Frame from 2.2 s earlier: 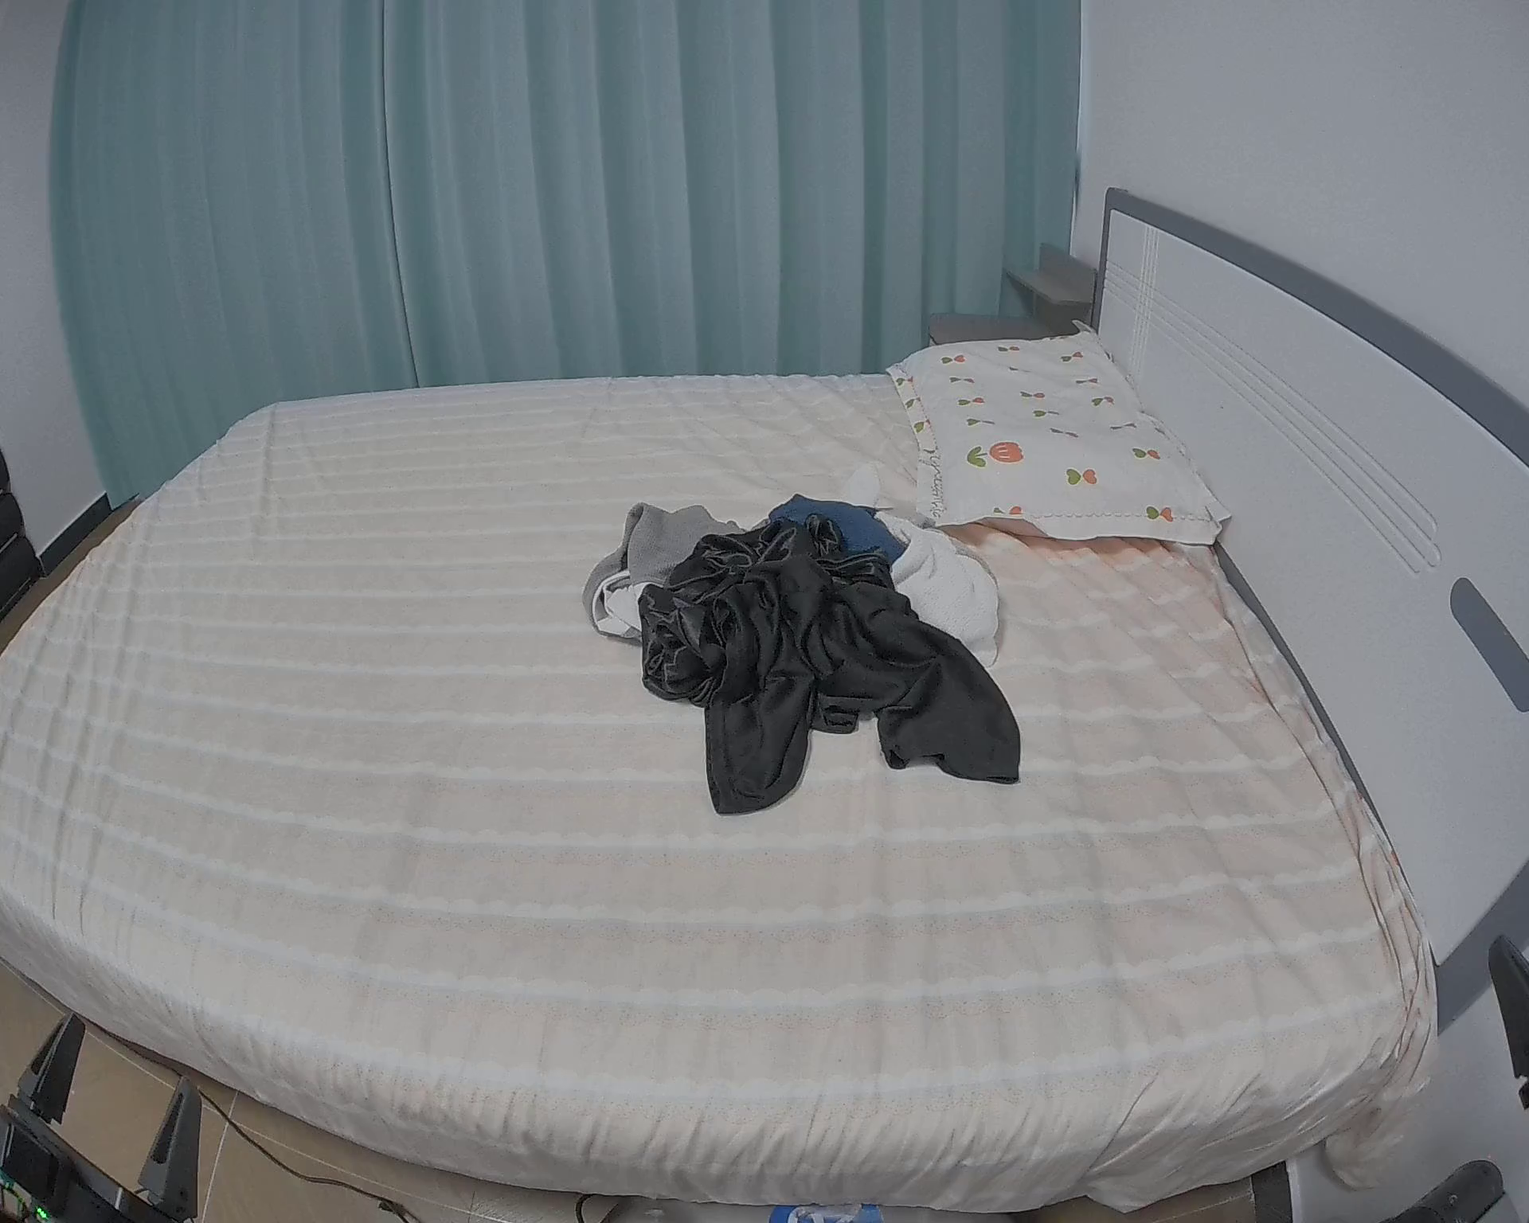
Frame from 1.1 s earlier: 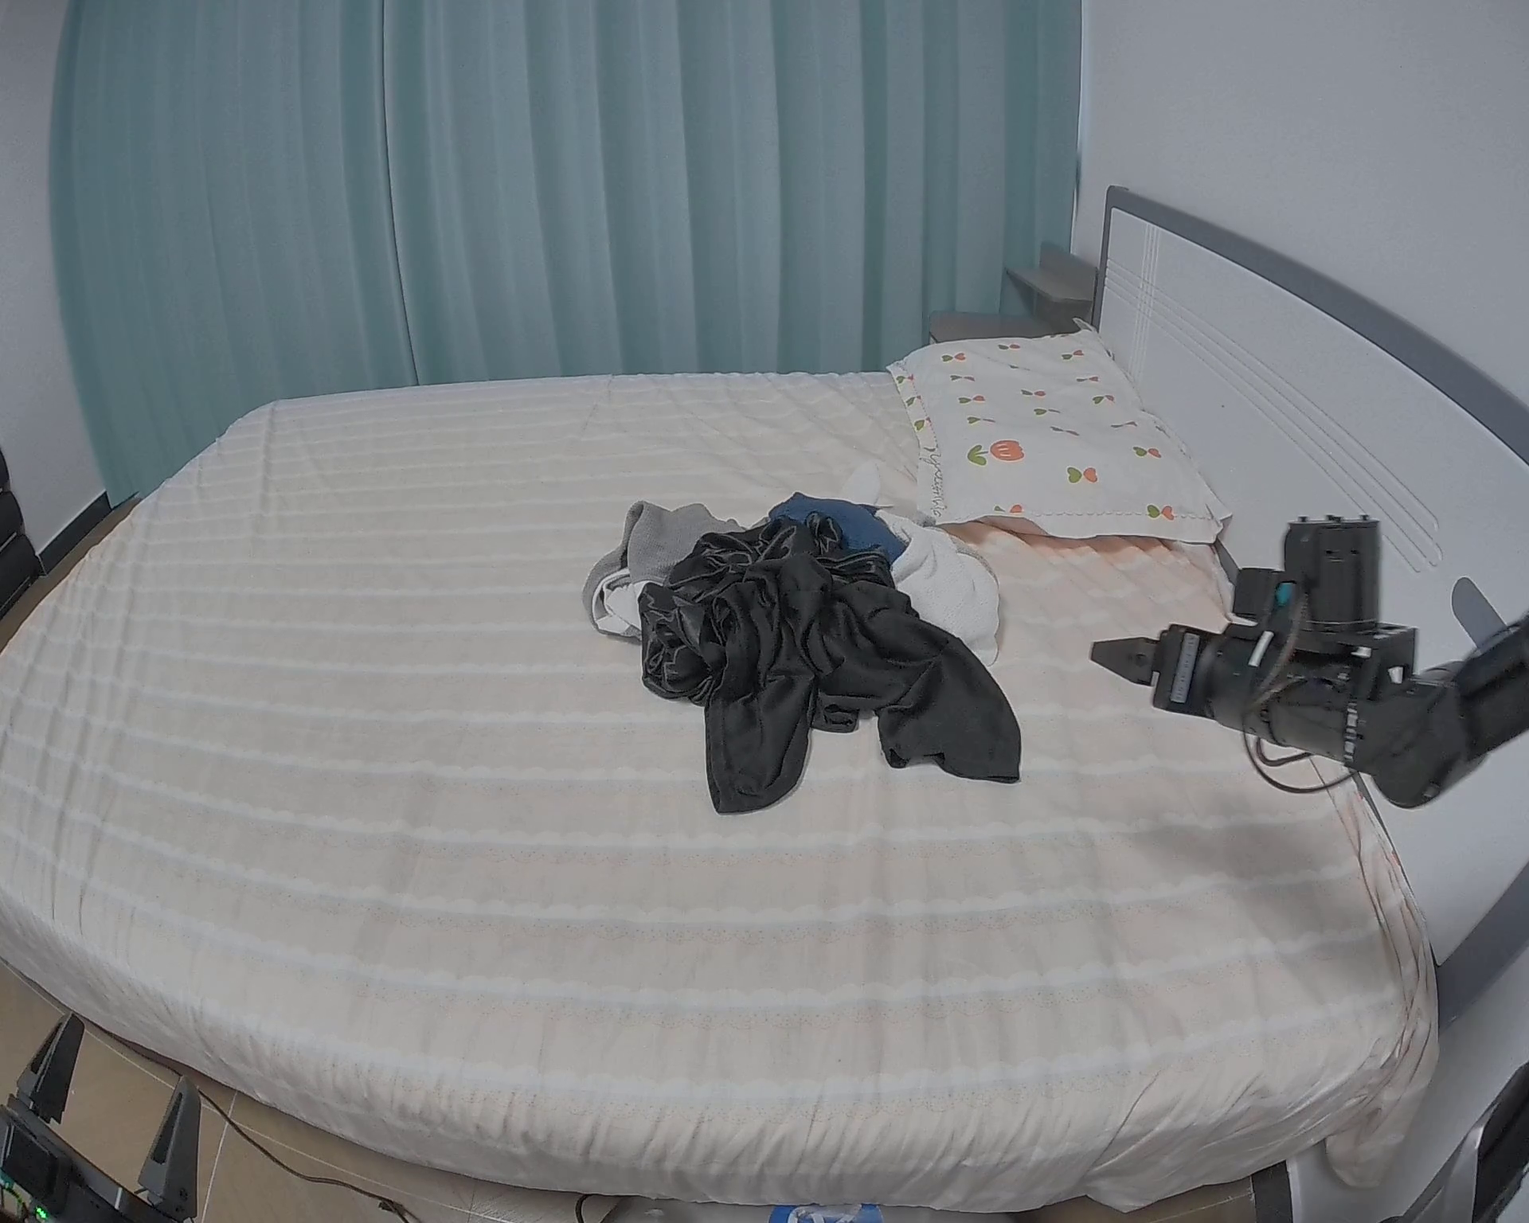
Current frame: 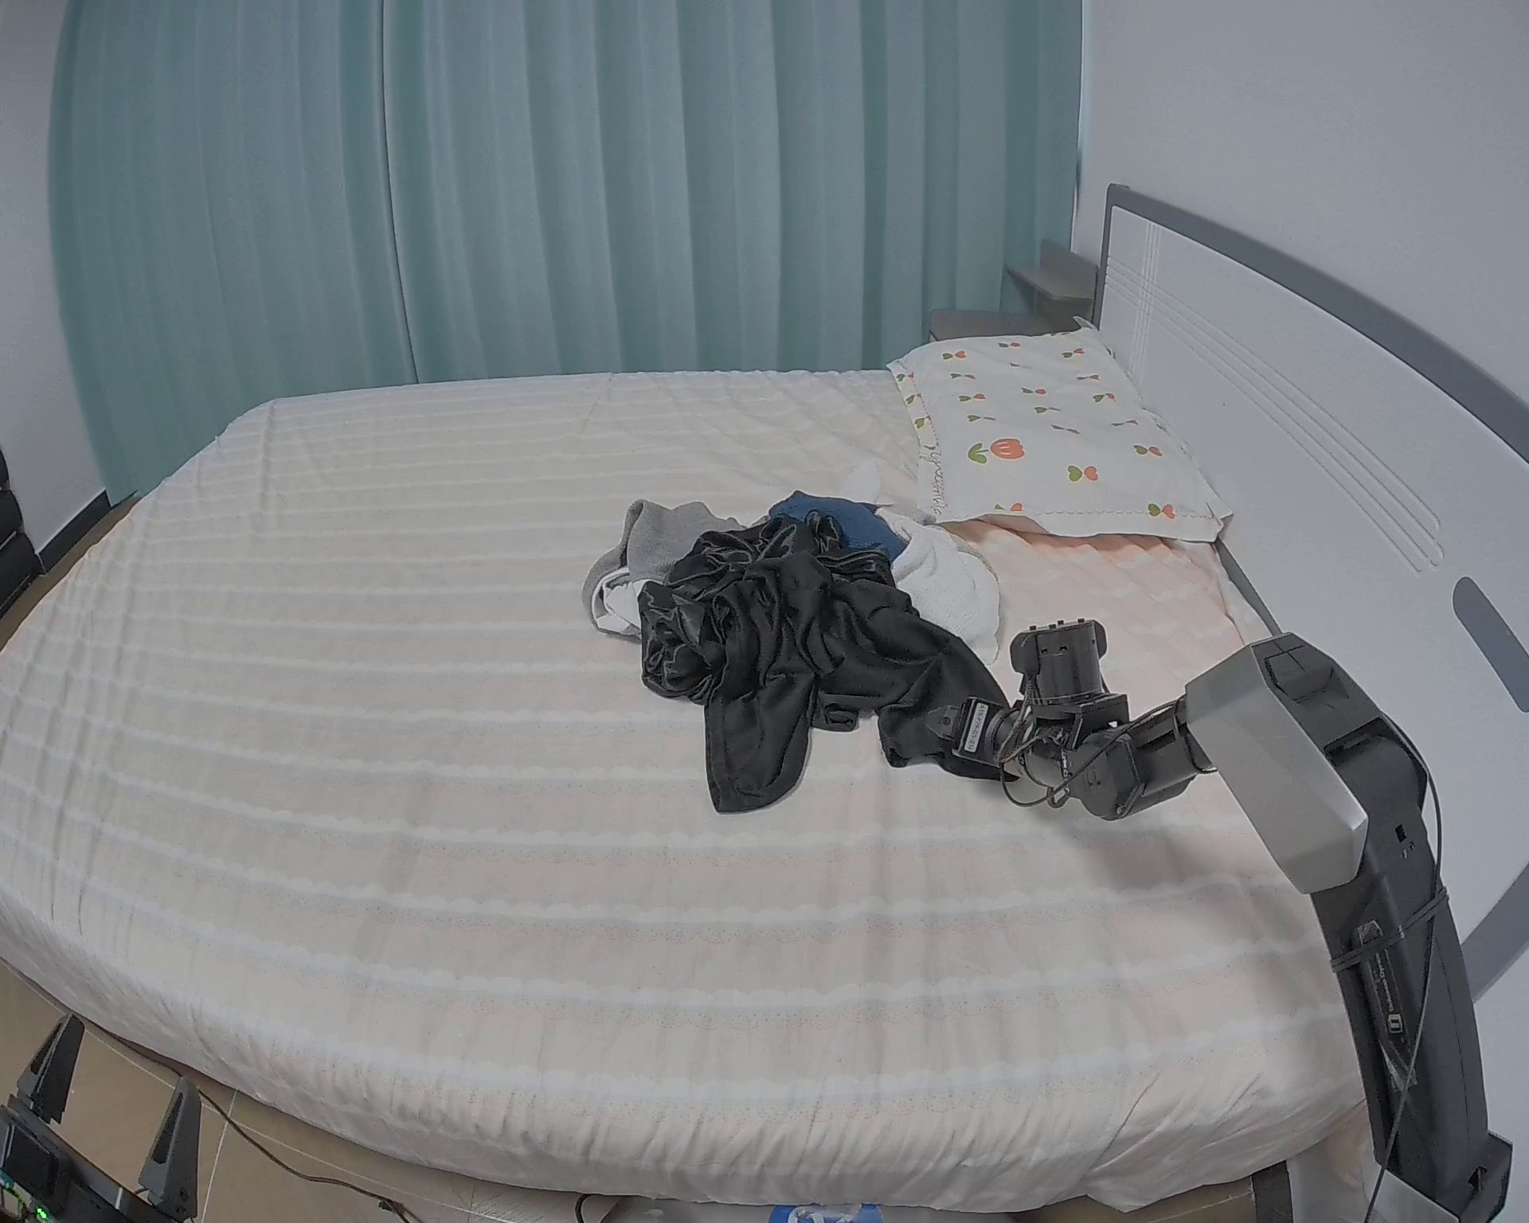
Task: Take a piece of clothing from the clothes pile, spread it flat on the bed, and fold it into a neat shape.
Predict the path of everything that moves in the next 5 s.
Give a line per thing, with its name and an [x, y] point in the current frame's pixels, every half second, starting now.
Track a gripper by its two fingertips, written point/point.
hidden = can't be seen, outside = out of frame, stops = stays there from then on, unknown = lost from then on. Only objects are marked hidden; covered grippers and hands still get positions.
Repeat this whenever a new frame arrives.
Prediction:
black T-shirt: [846, 671] [851, 683] [856, 695] [862, 707] [873, 716] [893, 732] [941, 744] [997, 732] [1016, 724] [987, 751] [957, 778]
robot's left gripper: [77, 1019]/[187, 1081] [78, 1019]/[187, 1082] [78, 1019]/[187, 1081] [10, 950]/[88, 1000] [125, 828]/[218, 858] [413, 794]/[542, 815] [692, 786]/[823, 804] [733, 777]/[856, 791] [720, 801]/[837, 810] [732, 823]/[779, 822] [740, 803]/[748, 801]
robot's right gripper: [935, 712]/[1017, 736] [965, 728]/[970, 730] [980, 773]/[985, 775] [1022, 807]/[1027, 809] [1045, 742]/[1049, 745] [1048, 683]/[1051, 687] [1094, 592]/[1095, 597] [1180, 483]/[1180, 489] [1215, 393]/[1213, 400] [1205, 382]/[1204, 389] [1088, 504]/[1089, 510]

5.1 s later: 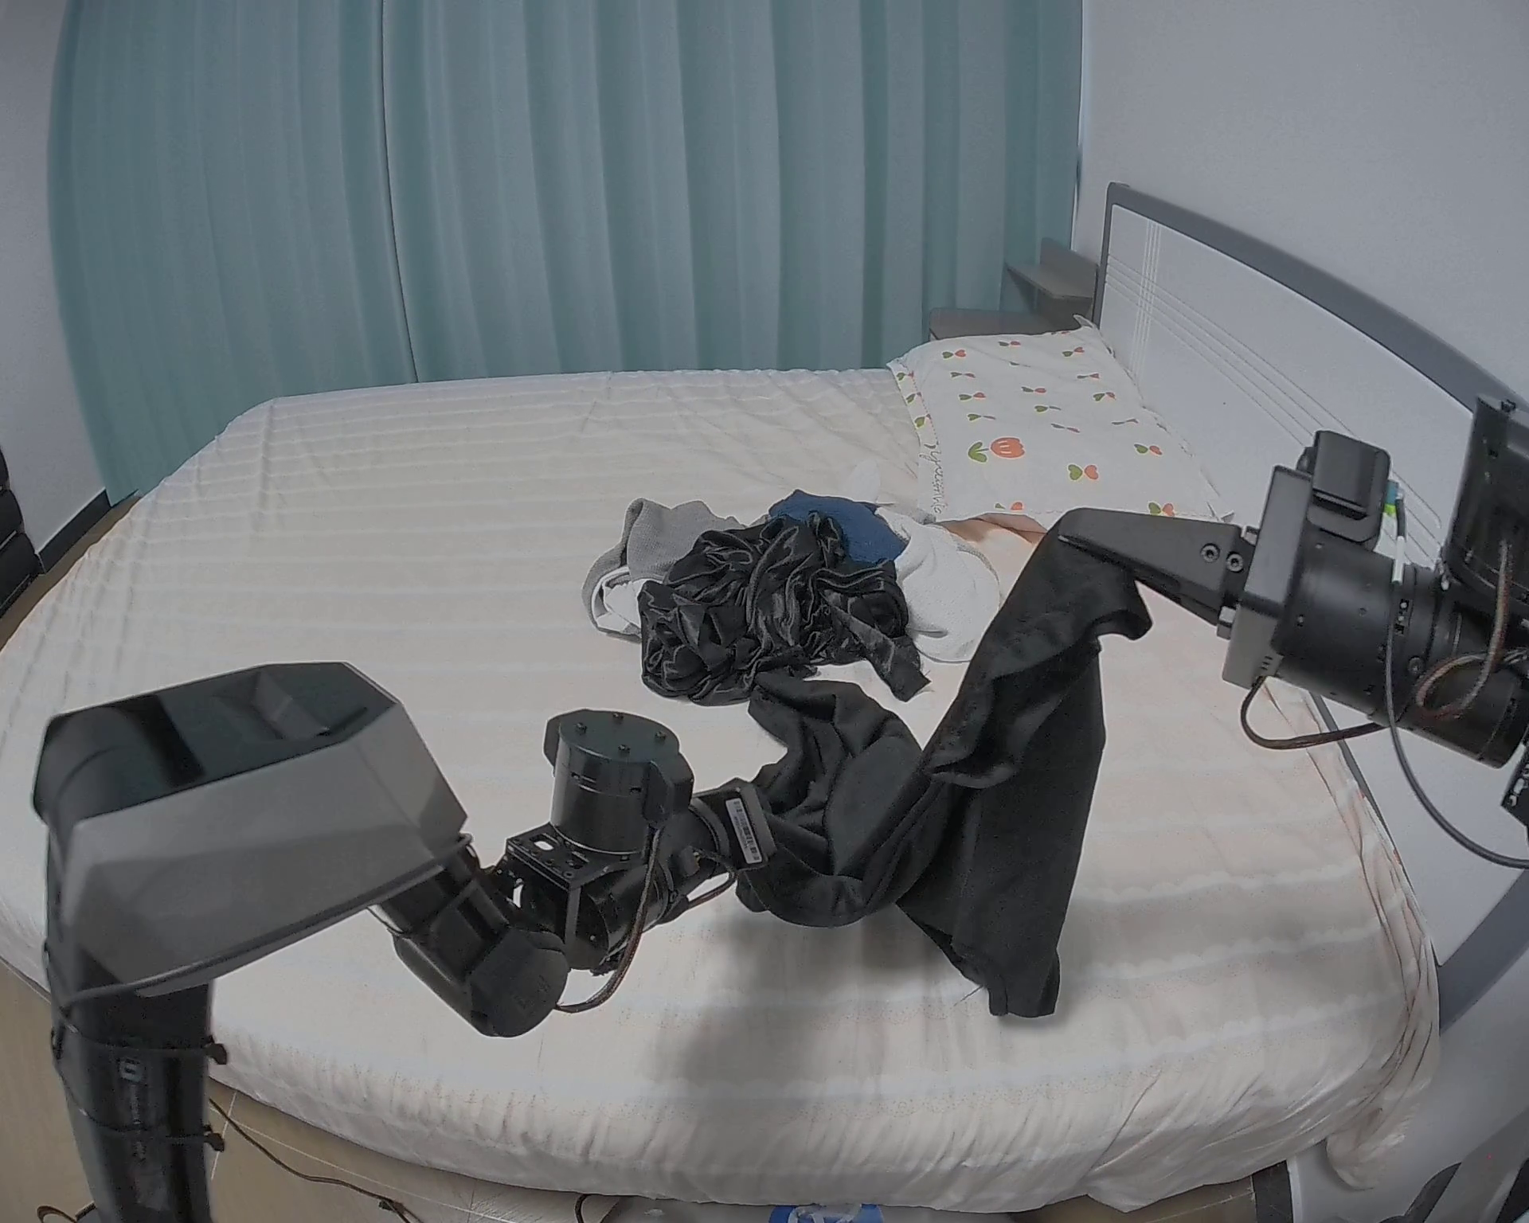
black T-shirt: [951, 783] [915, 753] [873, 796] [862, 805] [870, 792] [866, 769] [862, 748] [849, 733] [838, 739] [848, 724] [867, 689]
robot's left gripper: [746, 779]/[753, 777] [634, 637]/[642, 633] [597, 725]/[604, 719] [594, 737]/[601, 732] [562, 695]/[568, 689] [506, 647]/[513, 641] [480, 630]/[486, 624] [457, 616]/[463, 609] [448, 613]/[454, 606] [454, 630]/[460, 624] [482, 682]/[489, 676]
robot's right gripper: [1061, 513]/[1064, 518] [1053, 387]/[1056, 393] [1025, 554]/[1028, 558] [1021, 571]/[1025, 575] [1011, 558]/[1015, 561] [968, 515]/[974, 518] [961, 459]/[967, 462] [966, 424]/[971, 427] [962, 445]/[967, 448] [981, 488]/[986, 491] [1075, 546]/[1079, 549]

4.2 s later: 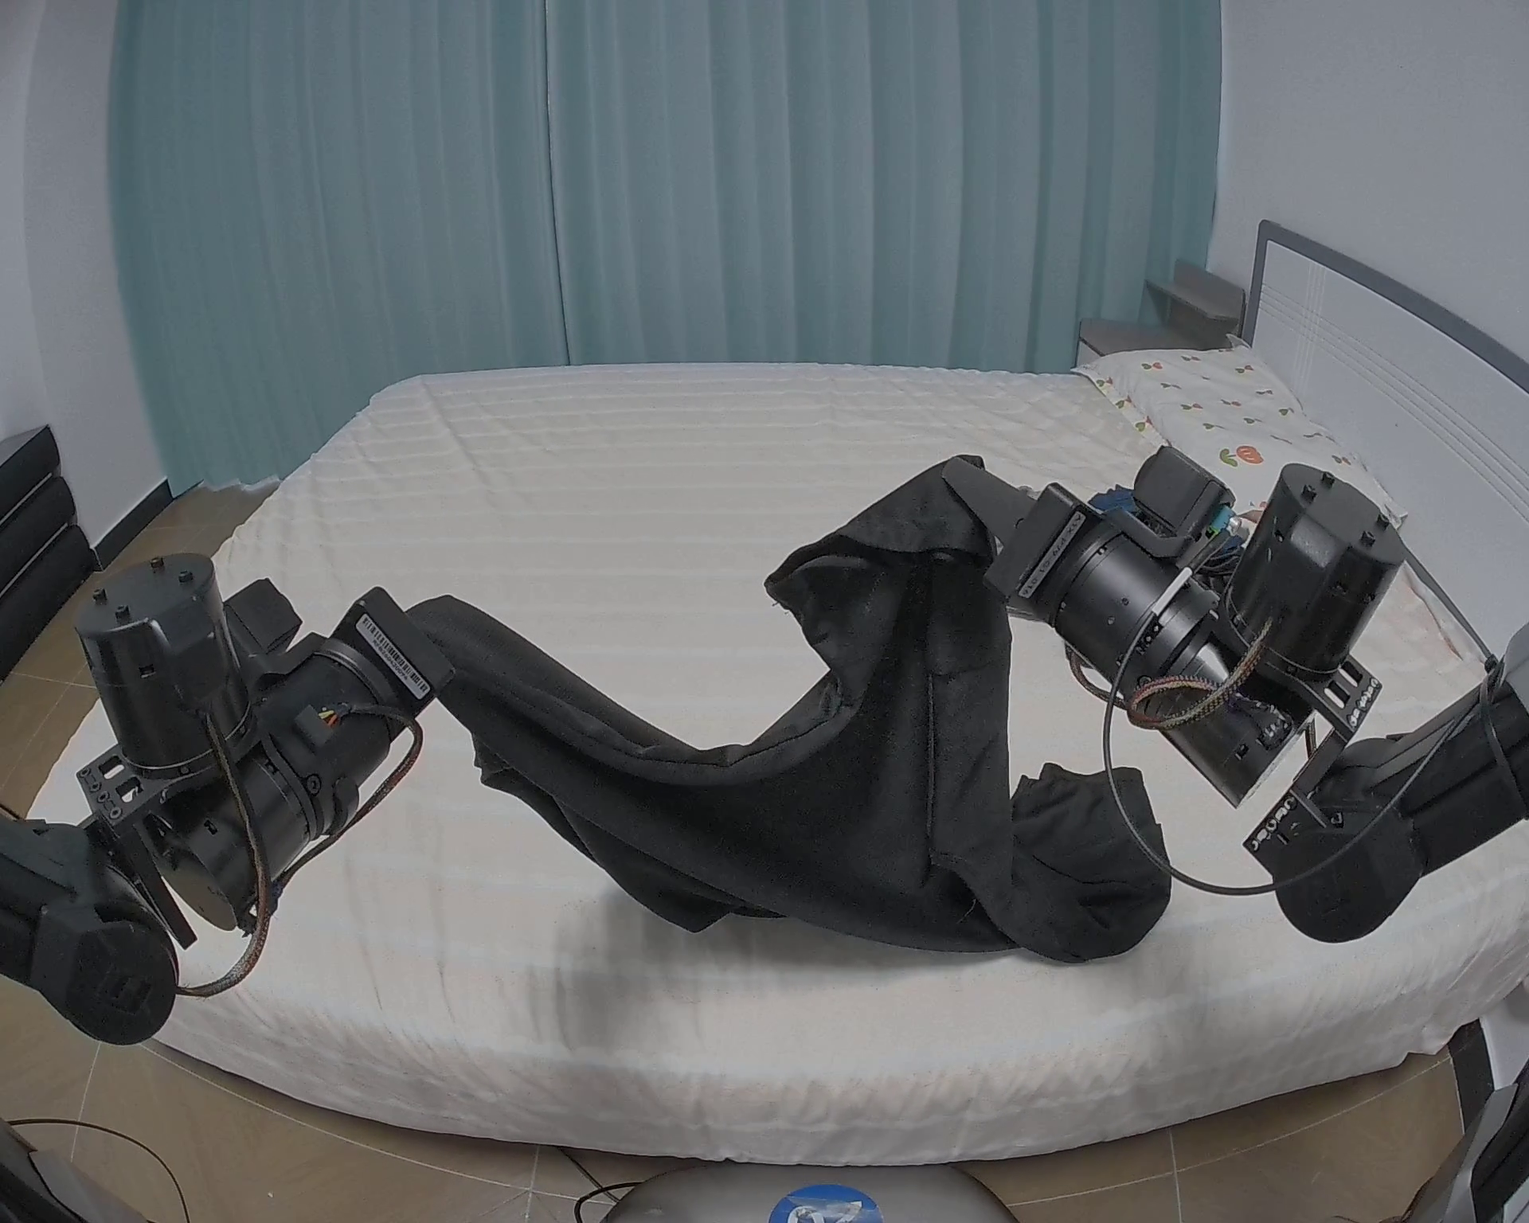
black T-shirt: [836, 745] [855, 710] [874, 675] [894, 640] [882, 648] [854, 722] [839, 786] [827, 821] [820, 844] [822, 852] [824, 856]
robot's left gripper: [449, 615]/[455, 609] [464, 651]/[470, 645] [472, 673]/[479, 668] [417, 462]/[423, 452] [479, 456]/[486, 447] [558, 561]/[564, 555] [590, 607]/[596, 601] [538, 638]/[617, 582] [518, 681]/[599, 631] [511, 723]/[598, 672] [500, 680]/[560, 600]
robot's right gripper: [962, 458]/[967, 461] [1013, 533]/[1017, 536] [1146, 517]/[1148, 521] [1430, 151]/[1429, 160] [1239, 129]/[1243, 135] [1119, 268]/[1123, 273] [1059, 404]/[1068, 411] [1006, 511]/[1083, 549] [1027, 601]/[1103, 633] [1047, 685]/[1122, 714] [1069, 739]/[1139, 769]

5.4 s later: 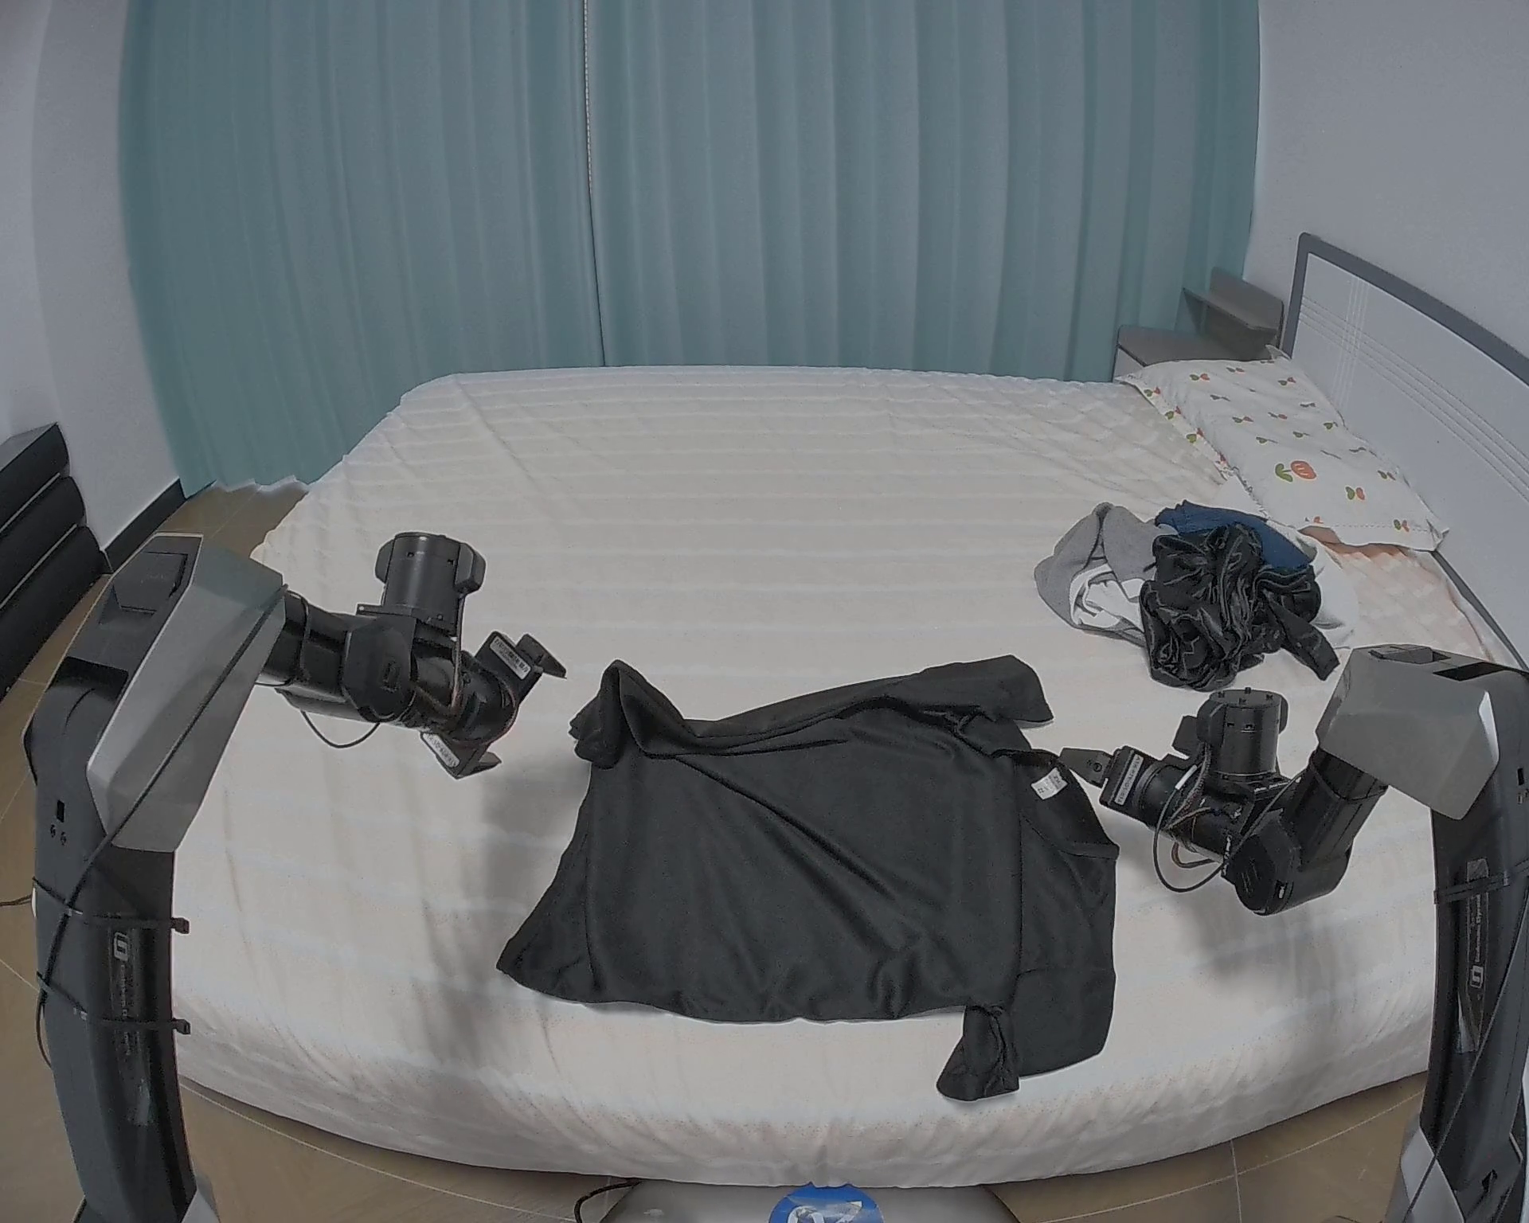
black T-shirt: [827, 860] [827, 860] [845, 852] [848, 852] [848, 853] [848, 853] [848, 855] [853, 868] [855, 893] [853, 915] [853, 915]
robot's left gripper: [495, 762]/[556, 680] [478, 837]/[542, 752] [486, 892]/[554, 809] [495, 944]/[569, 866] [493, 971]/[572, 900] [531, 945]/[541, 937] [521, 968]/[526, 964] [486, 1026]/[492, 1023] [451, 1070]/[458, 1069] [415, 1078]/[501, 1061] [459, 943]/[554, 882]
robot's right gripper: [1065, 746]/[1133, 777] [1078, 771]/[1081, 773] [1149, 728]/[1153, 731] [1143, 725]/[1198, 769] [1123, 827]/[1181, 876] [1089, 904]/[1155, 946] [1111, 945]/[1118, 950] [1188, 947]/[1193, 949] [1228, 978]/[1232, 978] [1205, 957]/[1264, 964] [1173, 883]/[1237, 923]

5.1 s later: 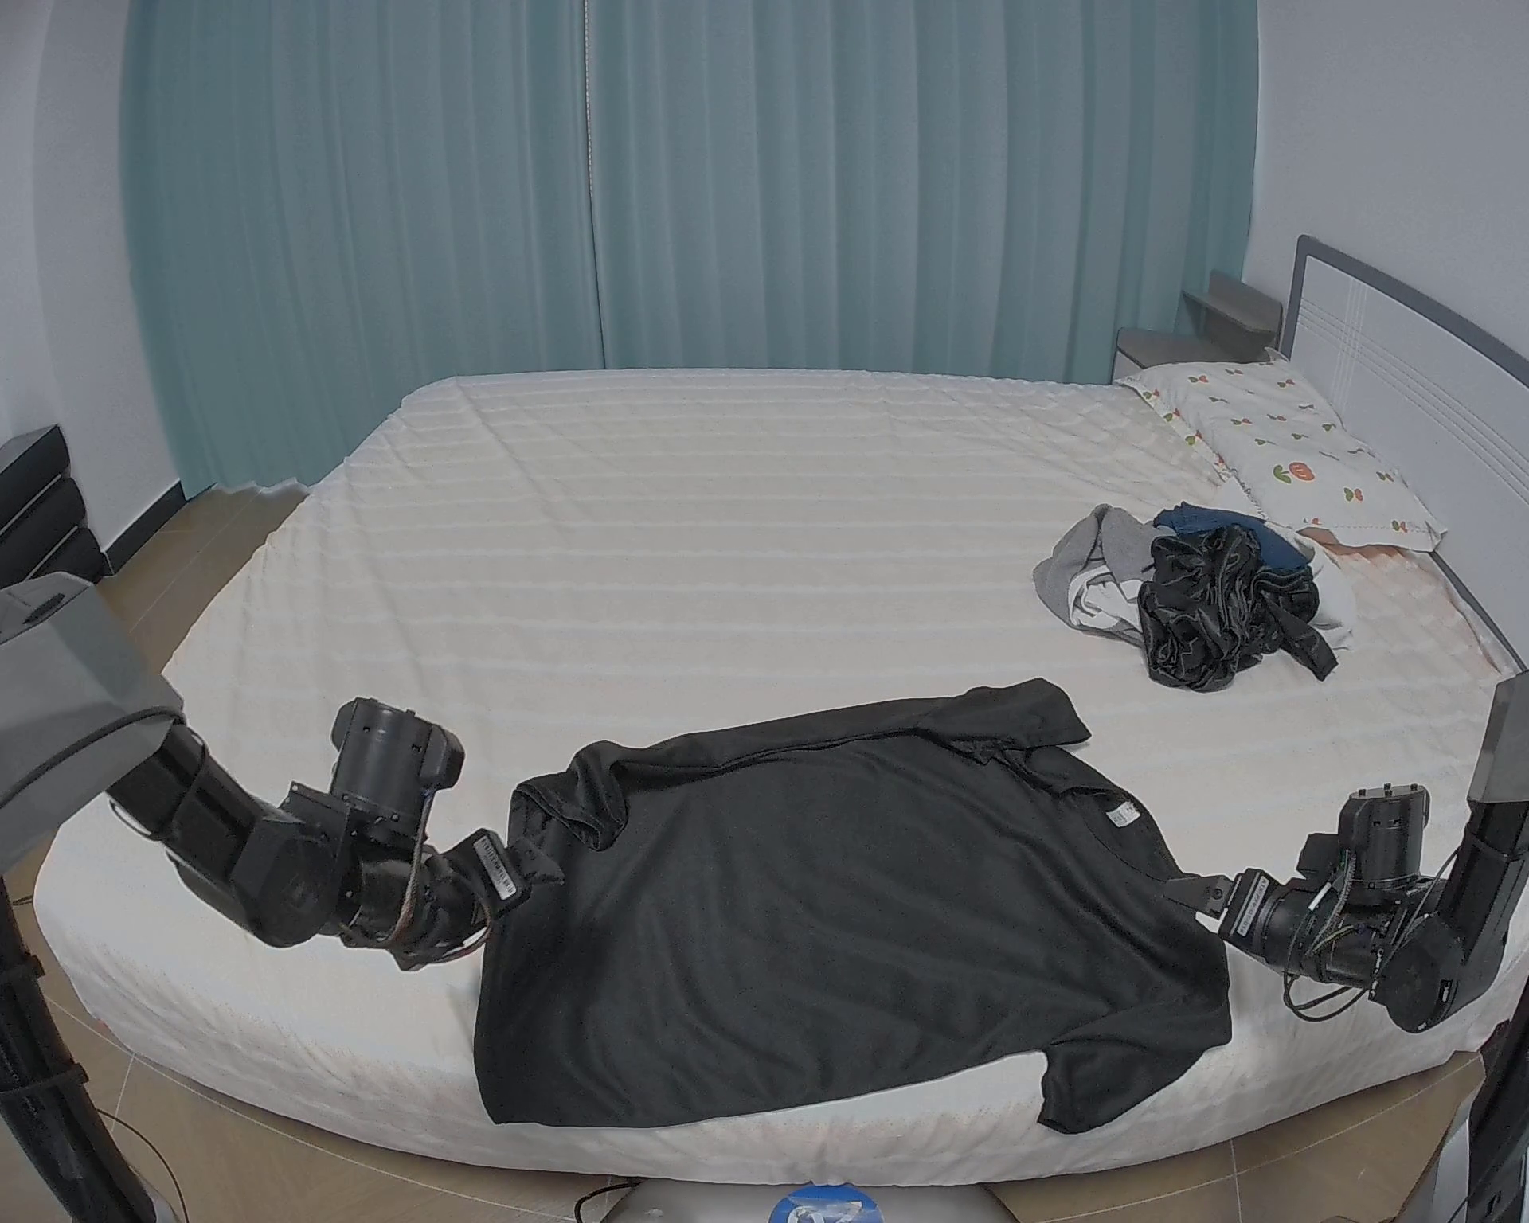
black T-shirt: [853, 915] [853, 915] [852, 914] [846, 906] [834, 897] stops
robot's left gripper: [471, 926]/[566, 864] [552, 850]/[642, 790] [598, 828]/[633, 804] [548, 713]/[552, 709] [514, 656]/[518, 650] [477, 690]/[529, 616] [500, 682]/[541, 594] [487, 663]/[506, 563] [486, 699]/[504, 595] [482, 720]/[507, 615] [435, 777]/[466, 666]
robot's right gripper: [1164, 880]/[1227, 923] [1142, 879]/[1204, 922] [1141, 883]/[1204, 927] [1141, 885]/[1204, 928] [1144, 865]/[1205, 907] [1143, 871]/[1204, 912] [1146, 863]/[1207, 905] [1148, 857]/[1208, 900] [1148, 855]/[1208, 898] [1147, 851]/[1207, 894] [1107, 793]/[1170, 842]

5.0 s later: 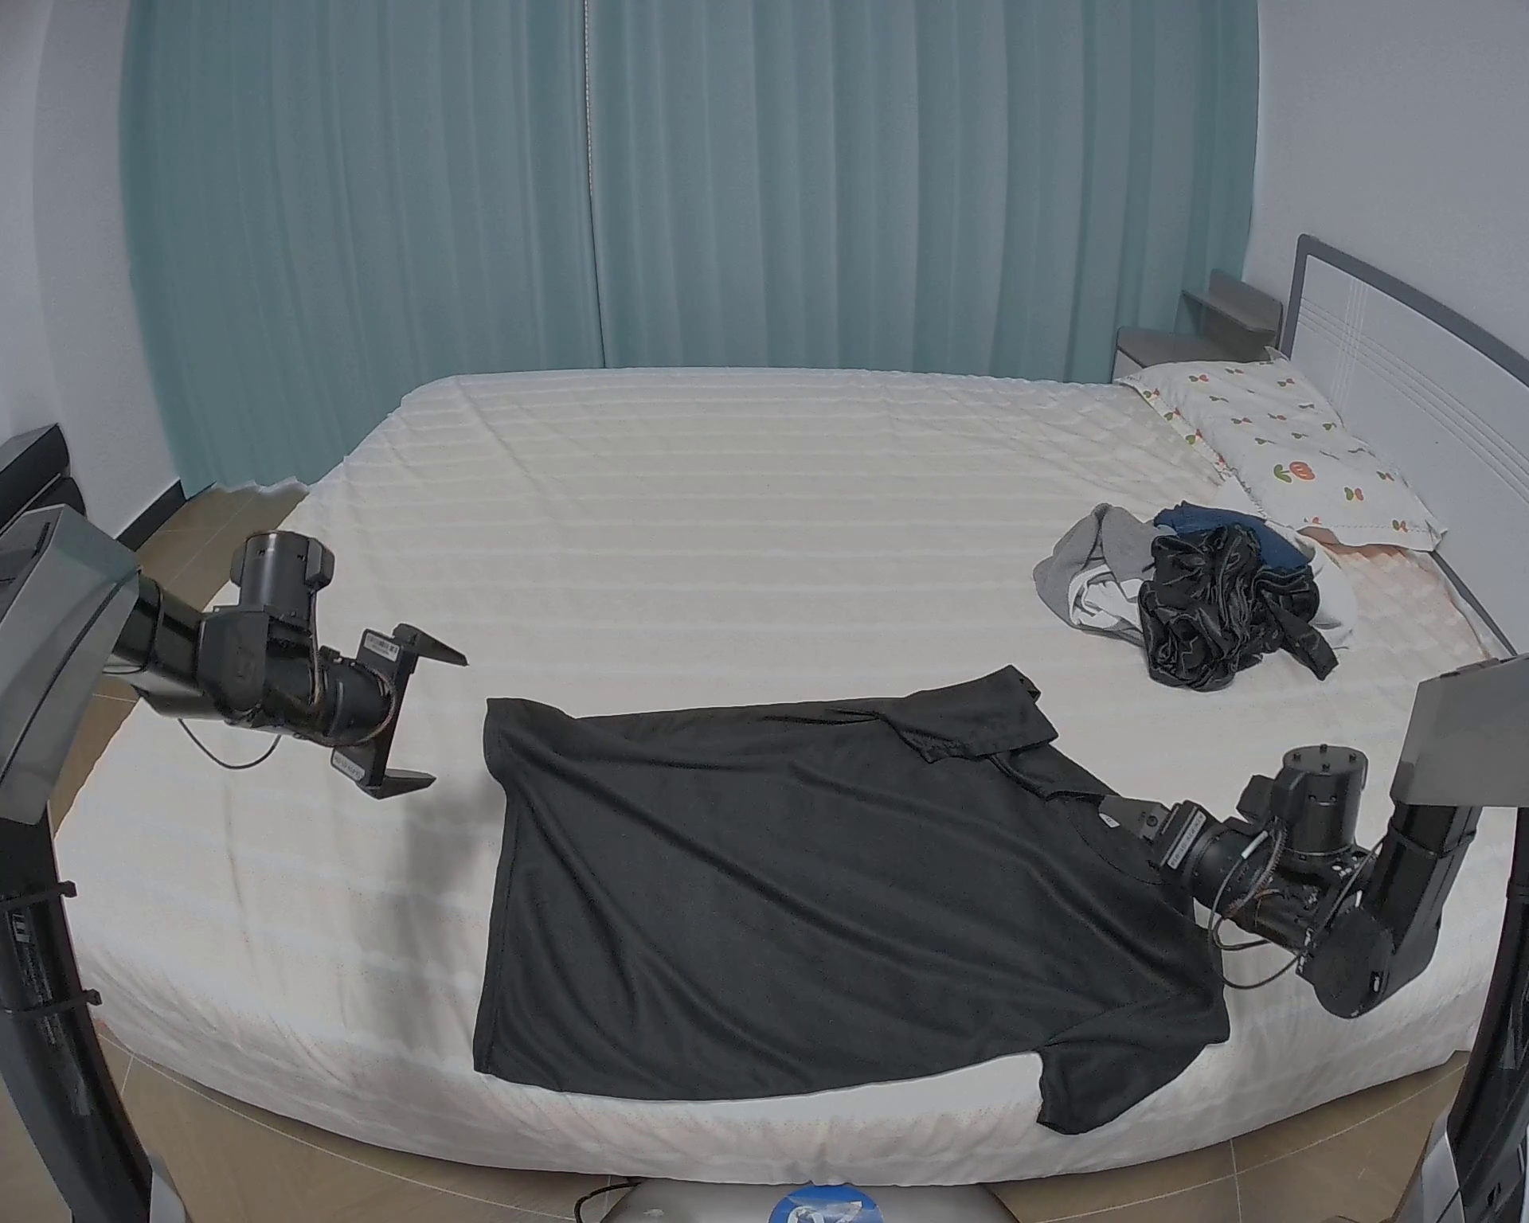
robot's left gripper: [434, 783]/[464, 672] [456, 857]/[481, 743] [454, 900]/[475, 787] [450, 918]/[471, 806] stops
robot's right gripper: [1103, 786]/[1165, 837] [1031, 704]/[1093, 765] [1019, 749]/[1096, 774] [1007, 740]/[1091, 728] [1029, 718]/[1111, 710] [1086, 673]/[1162, 680] [1069, 611]/[1138, 646] [973, 610]/[1040, 664] [946, 653]/[1011, 711] [941, 677]/[1004, 732] [960, 662]/[963, 665]

